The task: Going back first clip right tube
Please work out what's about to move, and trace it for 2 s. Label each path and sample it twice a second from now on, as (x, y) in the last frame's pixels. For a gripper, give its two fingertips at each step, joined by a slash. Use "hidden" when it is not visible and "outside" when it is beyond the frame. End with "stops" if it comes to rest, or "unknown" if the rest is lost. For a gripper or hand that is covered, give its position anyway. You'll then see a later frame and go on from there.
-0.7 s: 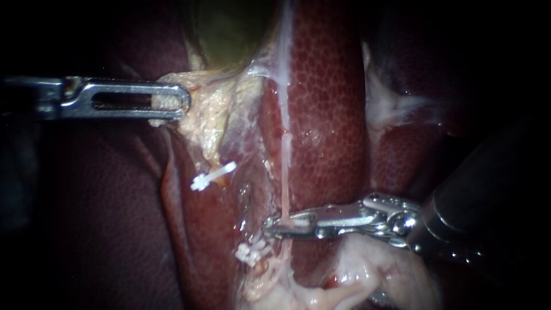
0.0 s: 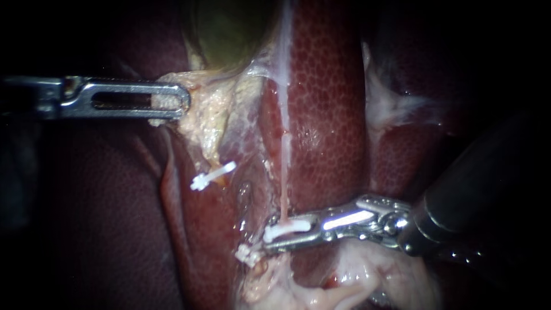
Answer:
white surgical clip: (212, 177) (212, 177) (212, 177) (219, 178) (237, 179)
left gripper: (189, 100)/(185, 104) (189, 100)/(185, 104) (190, 100)/(186, 104) (196, 104)/(192, 108) (218, 115)/(214, 119)
right gripper: (269, 226)/(263, 247) (291, 212)/(287, 242) (317, 182)/(315, 220) (336, 156)/(336, 200) (342, 151)/(342, 197)

